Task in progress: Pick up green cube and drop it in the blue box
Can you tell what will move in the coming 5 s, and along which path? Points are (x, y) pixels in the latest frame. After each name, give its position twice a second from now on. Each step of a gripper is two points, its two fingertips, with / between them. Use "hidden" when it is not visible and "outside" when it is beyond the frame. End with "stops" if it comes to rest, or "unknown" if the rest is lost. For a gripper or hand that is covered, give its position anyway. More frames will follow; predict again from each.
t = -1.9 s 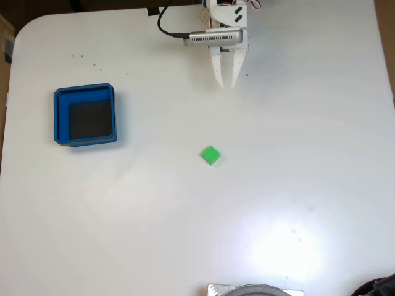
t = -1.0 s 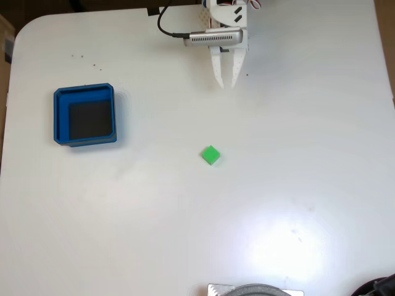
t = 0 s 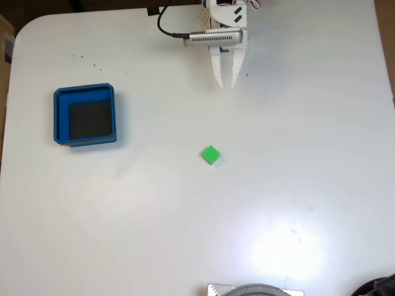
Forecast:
gripper: (229, 89)/(229, 89) (229, 89)/(229, 89) (229, 96)/(229, 96) (229, 116)/(229, 116) (227, 119)/(227, 119) (213, 139)/(213, 139) (210, 142)/(210, 142) (210, 143)/(206, 141) (210, 143)/(197, 139) (210, 146)/(194, 140) (219, 161)/(202, 155)

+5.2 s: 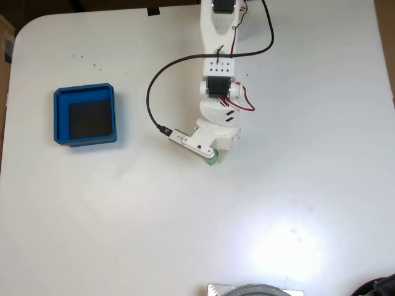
green cube: (211, 155) (211, 155) (211, 155) (211, 155) (211, 155) (212, 157) (210, 155) (194, 146) (143, 124) (100, 97) (85, 96)
gripper: (219, 163)/(202, 157) (219, 163)/(203, 158) (220, 163)/(203, 157) (220, 163)/(203, 157) (220, 163)/(208, 159) (220, 162)/(215, 161) (219, 160)/(214, 159) (206, 155)/(201, 154) (154, 135)/(149, 132) (96, 100)/(93, 96) (92, 104)/(89, 101)

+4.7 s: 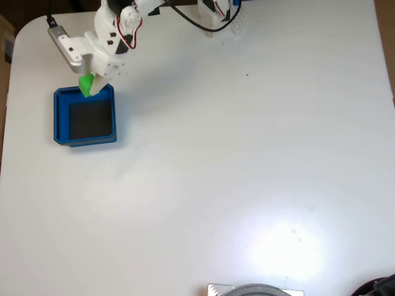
green cube: (88, 86) (84, 102) (75, 108) (73, 109) (76, 115) (79, 122) (82, 129) stops
gripper: (90, 95)/(87, 91) (87, 112)/(84, 109) (74, 118)/(72, 115) (74, 118)/(71, 115) (73, 118)/(67, 109) (68, 110)/(62, 102) (92, 90)/(86, 82) (113, 71)/(106, 63) (128, 61)/(122, 54) (143, 48)/(136, 41) (153, 54)/(146, 47)

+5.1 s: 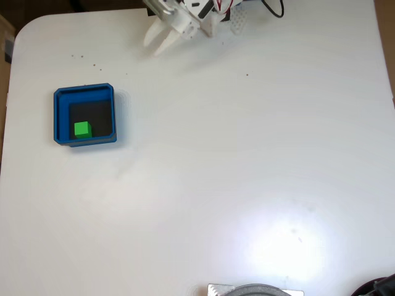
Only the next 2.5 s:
gripper: (151, 55)/(145, 48) (152, 66)/(145, 60) (211, 90)/(200, 88) (246, 89)/(235, 90) (252, 87)/(246, 88) (252, 86)/(251, 87)

